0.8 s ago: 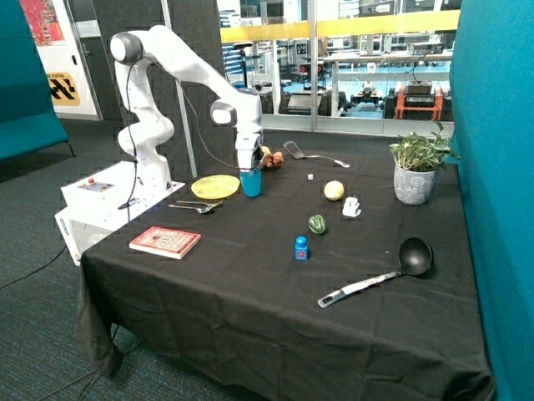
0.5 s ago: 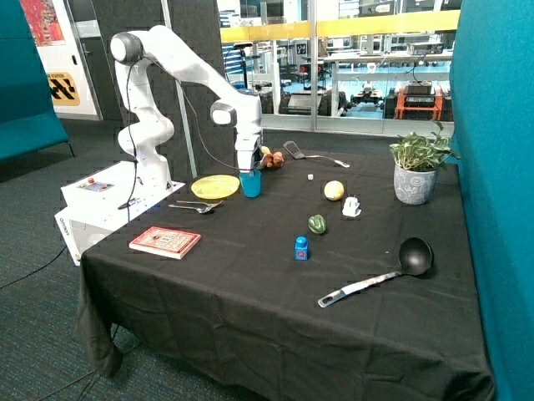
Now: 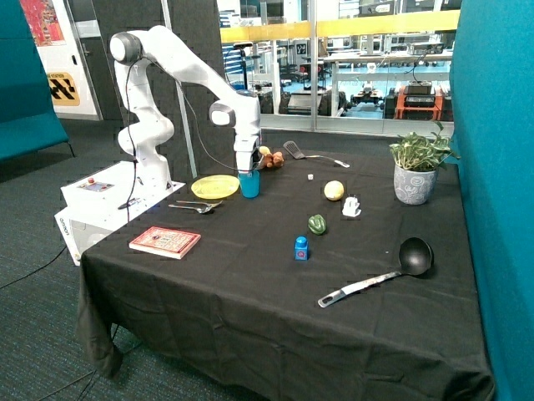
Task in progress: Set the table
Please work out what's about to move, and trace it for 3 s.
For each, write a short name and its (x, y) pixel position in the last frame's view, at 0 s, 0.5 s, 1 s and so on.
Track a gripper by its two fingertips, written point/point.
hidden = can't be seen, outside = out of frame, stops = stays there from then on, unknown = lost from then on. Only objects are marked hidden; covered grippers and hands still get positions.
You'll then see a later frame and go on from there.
gripper: (251, 176)/(251, 176) (250, 176)/(250, 176) (251, 176)/(251, 176) (251, 176)/(252, 175) (251, 177)/(253, 172) (249, 171)/(251, 166) (243, 166)/(245, 161)

